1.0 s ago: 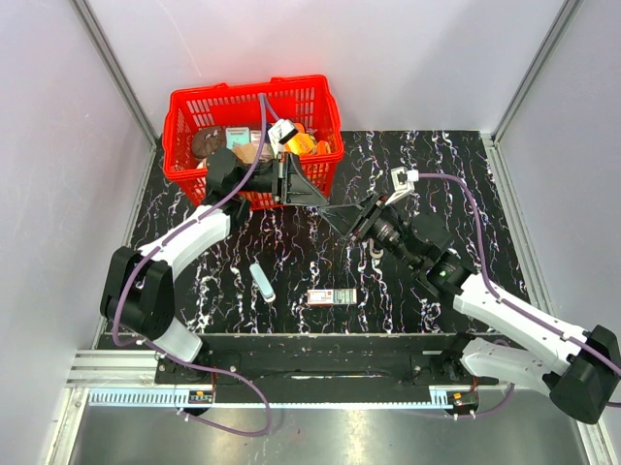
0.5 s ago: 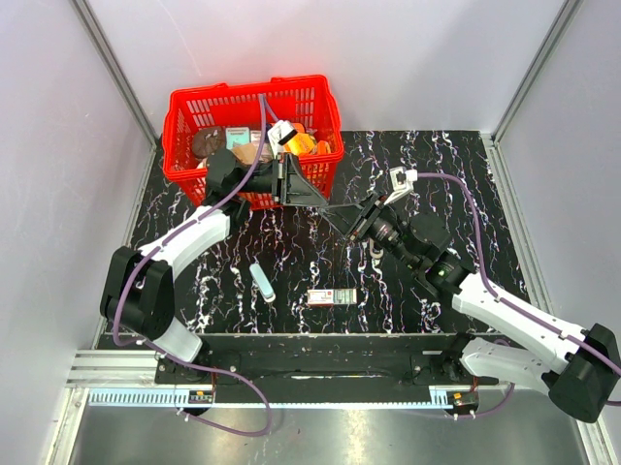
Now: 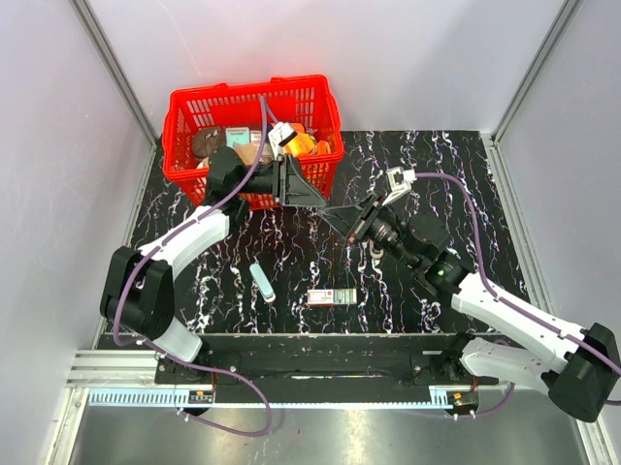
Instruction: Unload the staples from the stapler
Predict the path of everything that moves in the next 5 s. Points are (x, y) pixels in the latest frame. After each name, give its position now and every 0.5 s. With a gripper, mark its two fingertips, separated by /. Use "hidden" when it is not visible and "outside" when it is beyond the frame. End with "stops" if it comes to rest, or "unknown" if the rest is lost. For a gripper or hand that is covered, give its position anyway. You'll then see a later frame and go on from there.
small silver staple strip: (322, 208) (331, 223) hidden hidden hidden hidden hidden (345, 296) (343, 296) (342, 296) hidden
robot's left gripper: (329, 202)/(327, 202) (315, 184)/(317, 186) (295, 218)/(306, 226) (297, 226)/(308, 237) (298, 227)/(309, 238) (299, 228)/(309, 239) (295, 251)/(302, 265) (295, 273)/(298, 288) (301, 282)/(303, 297) (306, 282)/(308, 297) (309, 281)/(311, 297)
robot's right gripper: (319, 210)/(323, 210) (330, 235)/(335, 235) (344, 286)/(350, 286) (347, 297)/(353, 298) (346, 298)/(353, 299) (342, 297)/(353, 297) (352, 282)/(361, 283) (359, 293)/(366, 295) (354, 292)/(359, 294) (349, 292)/(353, 294) (340, 293)/(344, 295)

